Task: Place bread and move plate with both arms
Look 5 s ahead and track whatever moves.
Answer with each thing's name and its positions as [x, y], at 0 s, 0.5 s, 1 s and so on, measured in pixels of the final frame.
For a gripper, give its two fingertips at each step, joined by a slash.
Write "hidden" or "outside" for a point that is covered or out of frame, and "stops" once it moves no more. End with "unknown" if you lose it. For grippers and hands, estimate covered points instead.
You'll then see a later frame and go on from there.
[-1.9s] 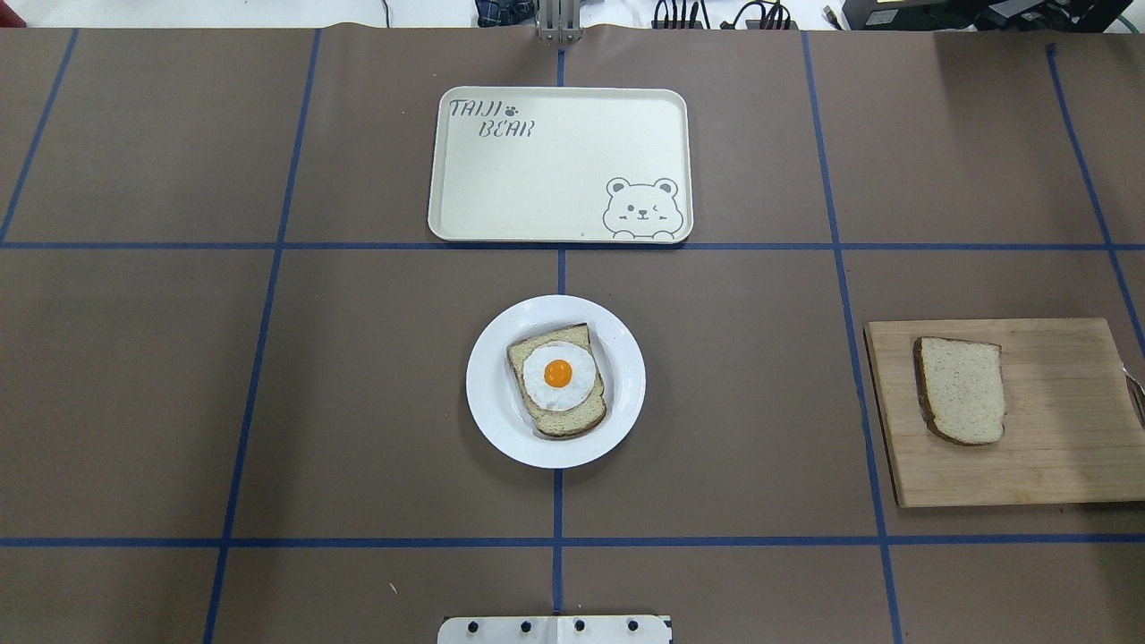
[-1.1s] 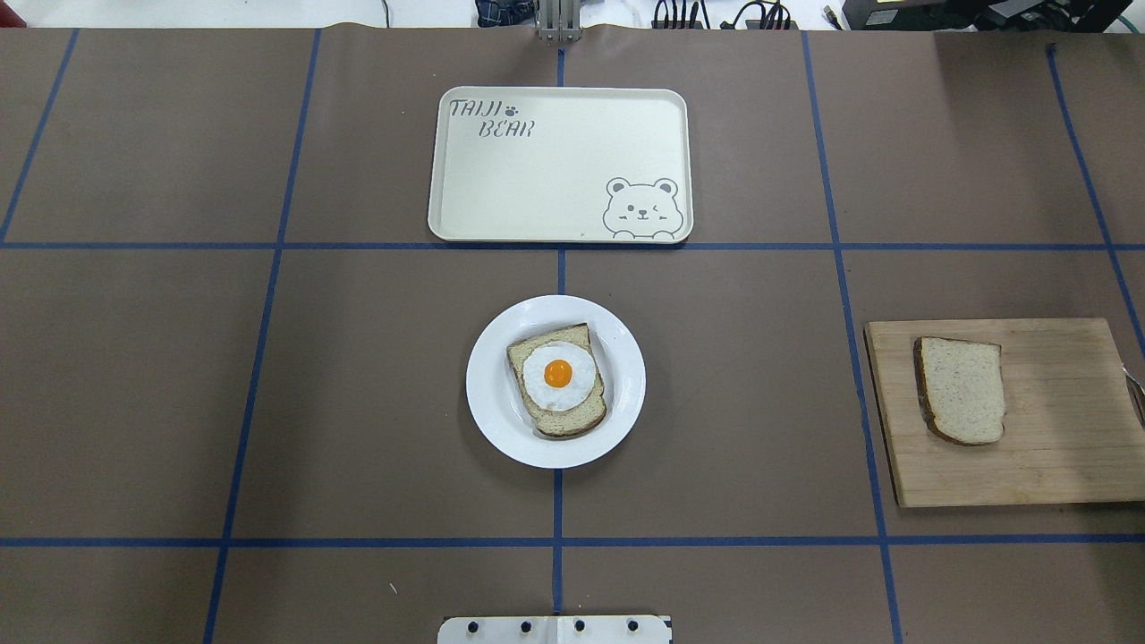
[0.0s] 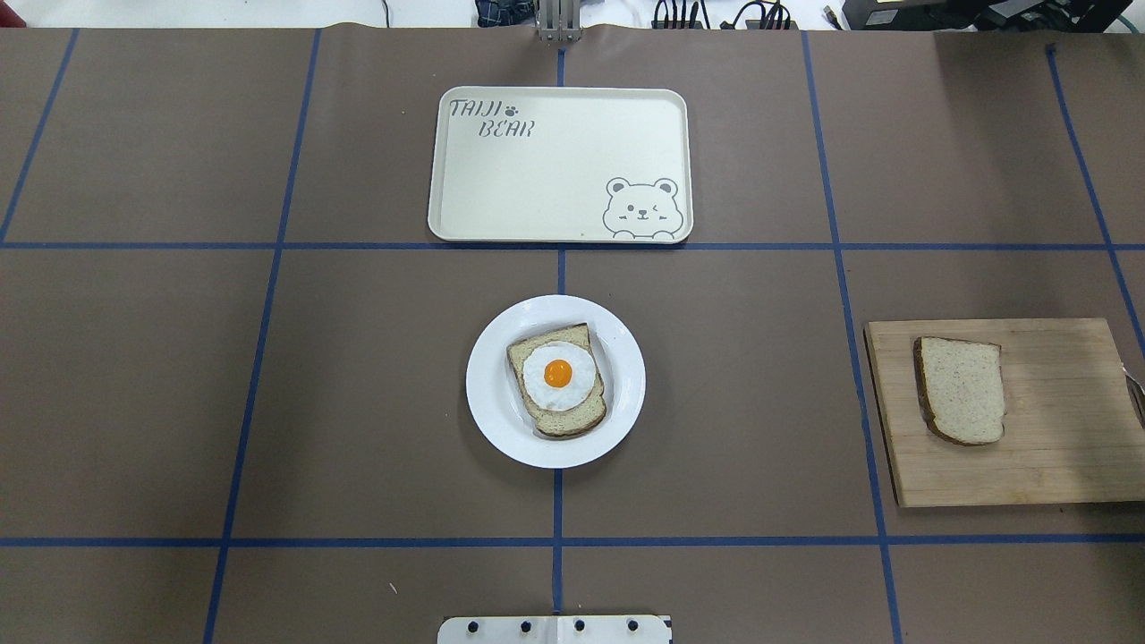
plain bread slice: [961, 390] [961, 390] [961, 390] [961, 390] [961, 390] [961, 390] [961, 390] [966, 391] [962, 377] [951, 349] [939, 320]
robot's right gripper: outside [1098, 278]/outside [1011, 325]/[1066, 341] [984, 366]/[1026, 376] [983, 388]/[1020, 394] [980, 392]/[1009, 397] [984, 400]/[996, 401] [997, 400]/[1002, 400] [1019, 391]/[1021, 391] [1046, 371]/[1048, 371] [988, 316]/[989, 316]

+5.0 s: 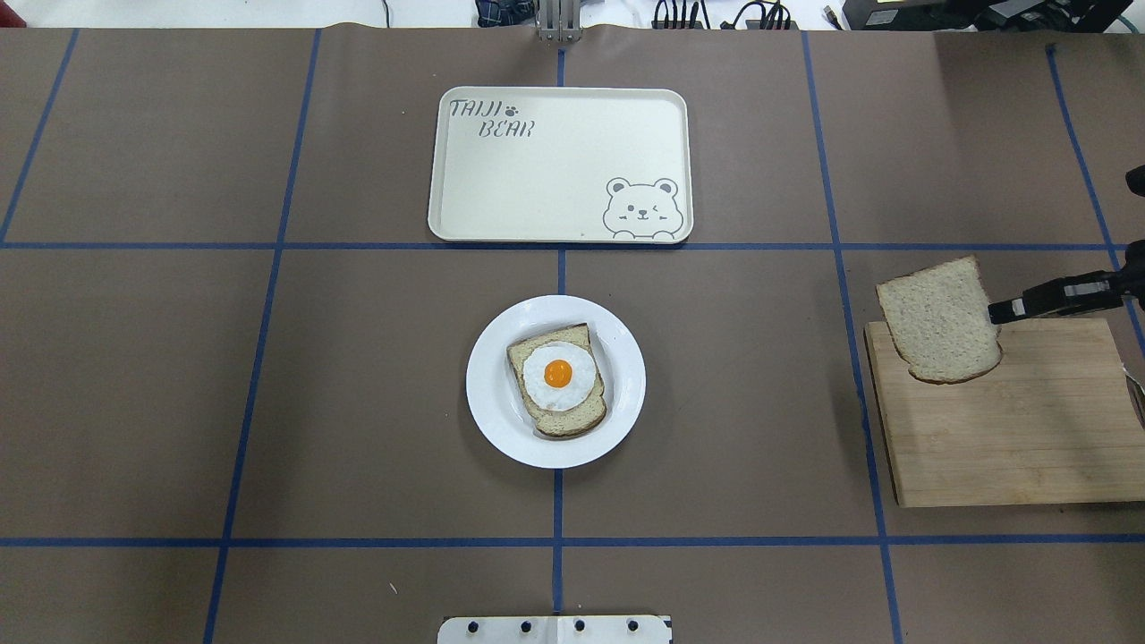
plain bread slice: [939, 320] [733, 311] [572, 344] [544, 364] [554, 374] [554, 382] stops
robot's left gripper: outside outside outside outside outside outside outside outside outside outside [61, 231]/[101, 221]
robot's right gripper: [988, 316]/[989, 316] [798, 284]/[799, 284] [605, 342]/[606, 342] [581, 362]/[583, 362] [593, 370]/[594, 369] [587, 379]/[594, 377] [626, 302]/[675, 297] [817, 185]/[870, 190] [1060, 197]/[1120, 185] outside outside

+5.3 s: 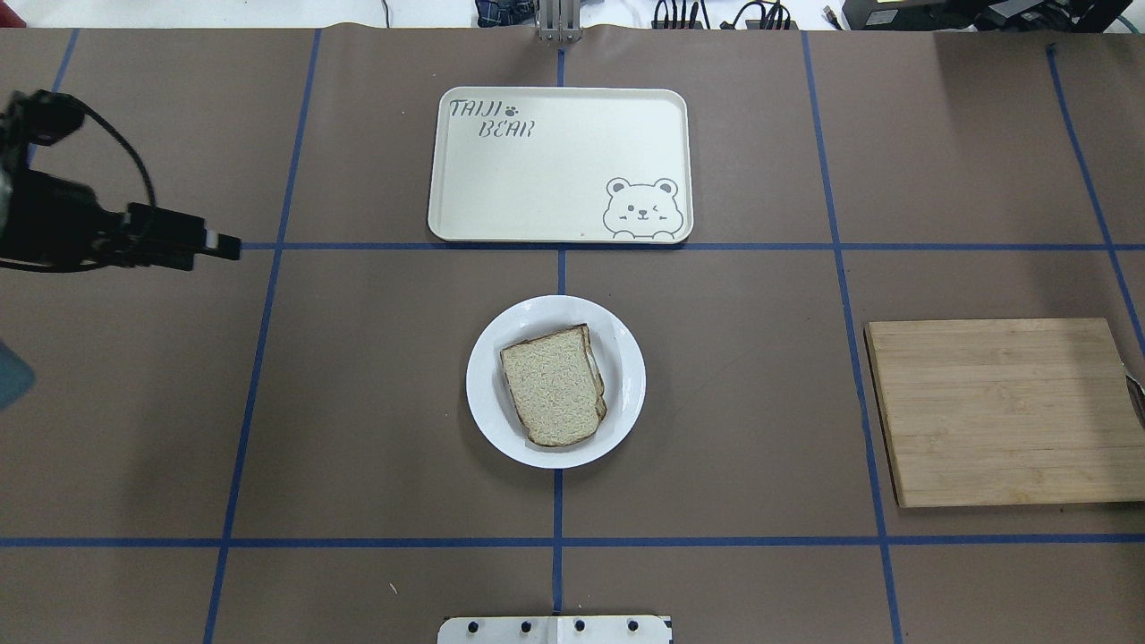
plain bread slice: [553, 385] [553, 385] [553, 385] [553, 385] [553, 385] [553, 385] [562, 384] [574, 383] [585, 378] [591, 356] [598, 334]
white round plate: [556, 381] [556, 381] [556, 381] [556, 381] [556, 381] [556, 381] [565, 379] [577, 377] [588, 371] [594, 351] [599, 331]
bread slice with fried egg: [558, 379] [558, 379] [558, 379] [558, 379] [558, 379] [558, 379] [566, 379] [578, 378] [588, 373] [595, 352] [601, 331]
robot's left gripper: [189, 260]/[232, 250] [332, 320]/[374, 308] [415, 387]/[455, 377] [457, 410]/[488, 403] [466, 411]/[495, 401] [474, 413]/[496, 404] [498, 412]/[514, 405] [509, 409]/[511, 407] [517, 407]/[519, 406] [522, 401]/[524, 399] [532, 370]/[534, 369]

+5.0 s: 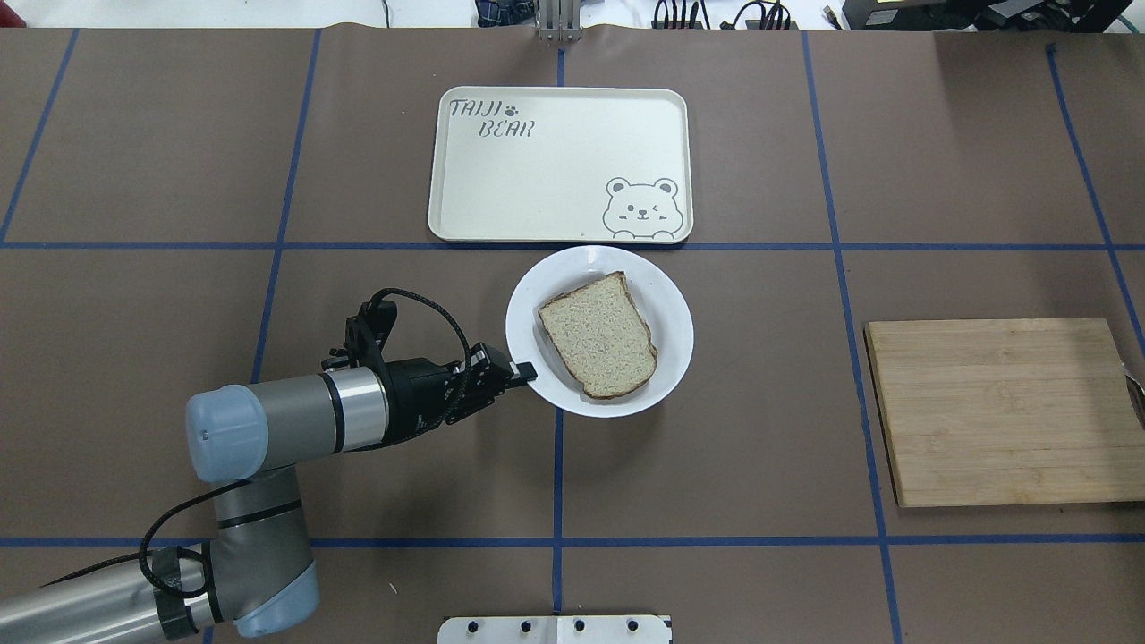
plain bread slice: [598, 334] [585, 243] [566, 168] [555, 133] stops
white round plate: [599, 331] [586, 241] [563, 167] [549, 133] stops
bread slice with fried egg: [601, 331] [588, 241] [567, 167] [555, 133] stops
robot's left gripper: [532, 370]/[534, 369] [528, 292]/[529, 289] [524, 216]/[525, 213] [516, 180]/[517, 177] [523, 179]/[524, 177] [519, 194]/[536, 161] [511, 223]/[545, 174] [443, 253]/[506, 234] [273, 199]/[346, 229] [27, 135]/[97, 180] outside

